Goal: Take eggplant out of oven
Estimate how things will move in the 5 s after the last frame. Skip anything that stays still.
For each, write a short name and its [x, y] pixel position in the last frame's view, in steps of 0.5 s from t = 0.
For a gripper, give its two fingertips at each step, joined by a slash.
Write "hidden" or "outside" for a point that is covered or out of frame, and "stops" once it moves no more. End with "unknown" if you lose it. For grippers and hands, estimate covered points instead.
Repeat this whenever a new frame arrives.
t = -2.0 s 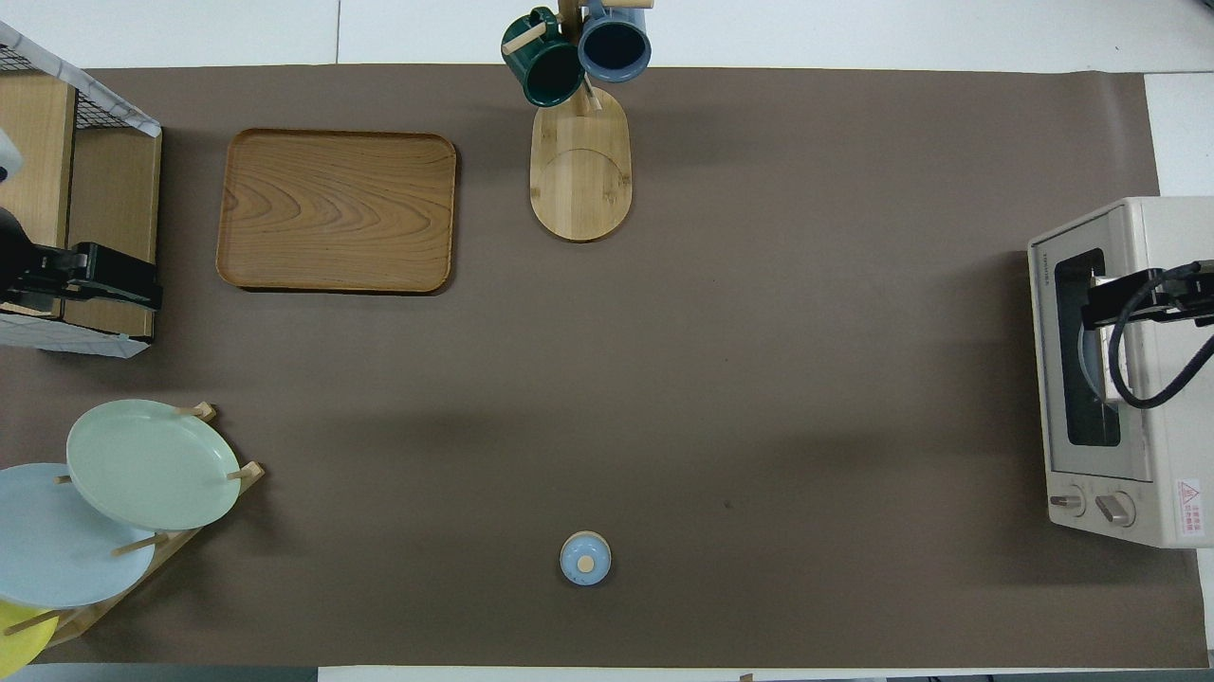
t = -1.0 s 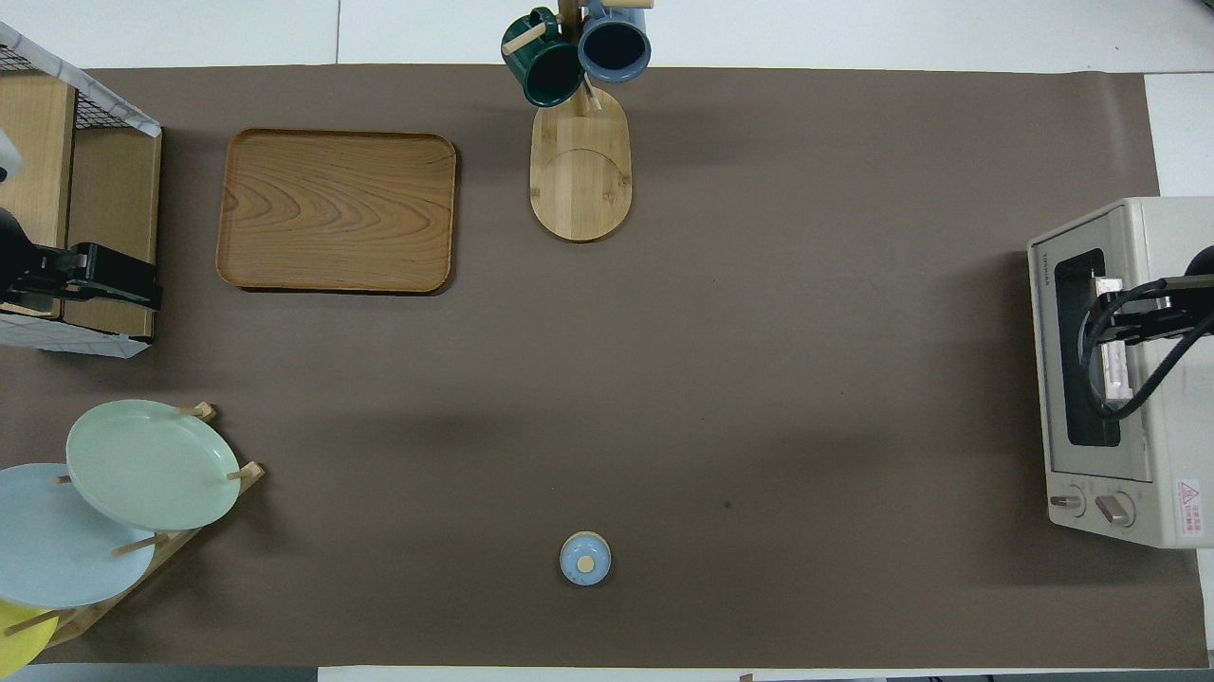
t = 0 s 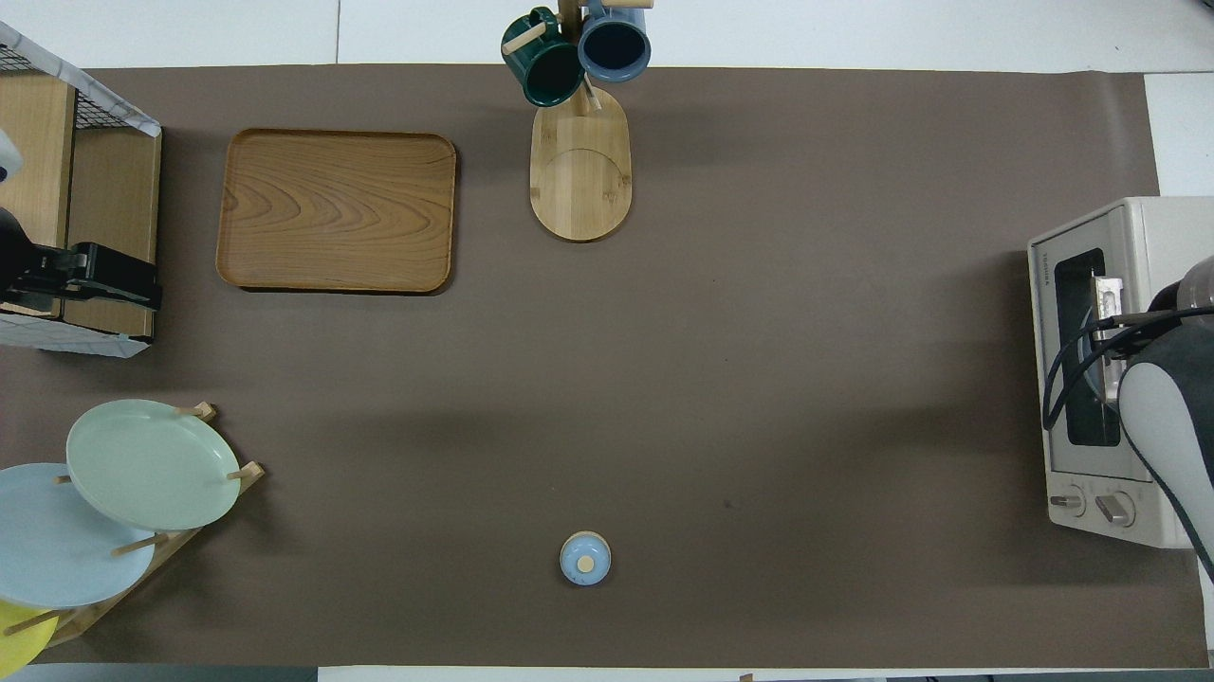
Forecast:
toaster oven door: [1091, 347] [1076, 349] [1025, 351] [988, 353] stops
light blue plate: hidden hidden hidden hidden hidden hidden hidden [1075, 345] hidden [833, 354] [669, 371]
dark purple eggplant: hidden hidden hidden hidden hidden hidden hidden hidden hidden [827, 341] [667, 360]
robot's right gripper: [1116, 351]/[1115, 351] [1082, 355]/[1081, 355] [983, 355]/[983, 355] [910, 356]/[909, 356] [908, 342]/[907, 342] [1013, 339]/[967, 339] [1033, 349]/[992, 348] [1017, 354]/[982, 353] [991, 360]/[987, 360] [818, 364]/[816, 365] [574, 383]/[572, 383]

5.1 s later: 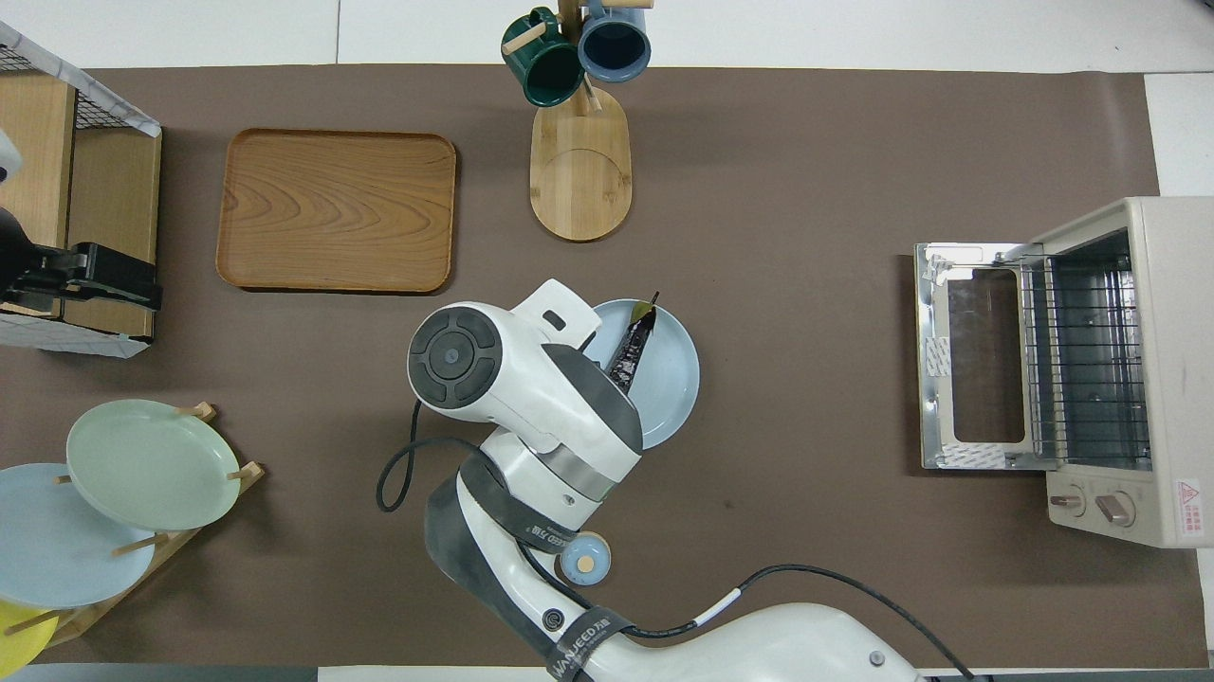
toaster oven door: [983, 354] [983, 354] [983, 354] [983, 354] [983, 354] [983, 354] [986, 353] [1036, 350] [1091, 347] stops
light blue plate: [624, 375] [596, 381] stops
dark purple eggplant: [624, 366] [601, 380] [596, 382] [594, 383] [594, 383] [594, 383] [594, 383] [594, 383] [594, 383] [591, 379] [548, 342]
robot's left gripper: [148, 295]/[44, 297] [148, 295]/[44, 297] [148, 295]/[44, 297] [156, 296]/[52, 296] [259, 307]/[160, 294] [520, 357]/[442, 345] [610, 396]/[542, 384] [621, 404]/[555, 392] [623, 408]/[558, 396] [608, 406]/[572, 400] [580, 368]/[551, 365]
robot's right gripper: [555, 384]/[553, 384] [531, 389]/[524, 389] [592, 346]/[555, 345] [780, 331]/[768, 331] [857, 347]/[856, 347] [902, 350]/[902, 350] [906, 349]/[905, 350] [980, 337]/[979, 337] [1102, 334]/[1101, 334] [1158, 318]/[1151, 320] [1150, 308]/[1076, 324]

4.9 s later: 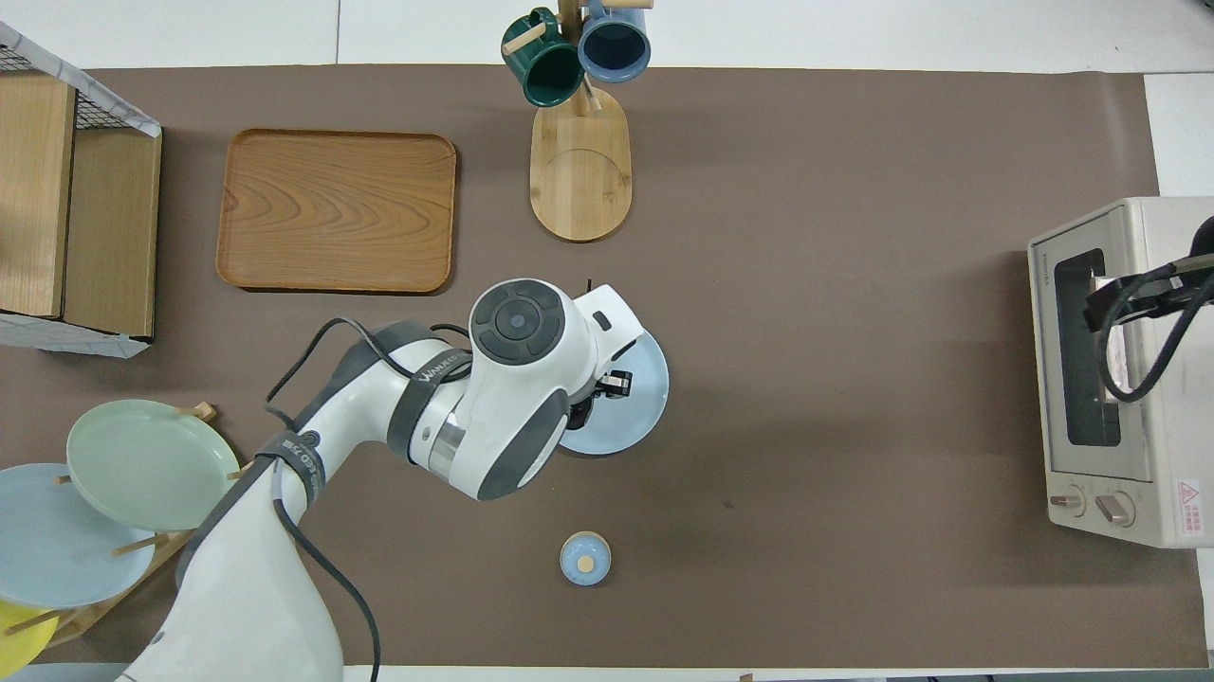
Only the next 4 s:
dark purple eggplant: [579, 362] [432, 269] [302, 228] [315, 210] [320, 205] stops
robot's left gripper: [594, 384]/[566, 381] [448, 285]/[417, 287] [320, 249]/[292, 253] [339, 224]/[313, 227] [336, 221]/[304, 224] [300, 191]/[231, 198] [185, 215]/[96, 226] [183, 291]/[91, 302] [180, 318]/[82, 324]
robot's right gripper: [1151, 308]/[1092, 322] [1145, 313]/[1043, 332] [1143, 325]/[1040, 342] [1158, 331]/[1053, 345] [1170, 326]/[1065, 338] [1176, 319]/[1071, 330] [1192, 319]/[1087, 326] stops

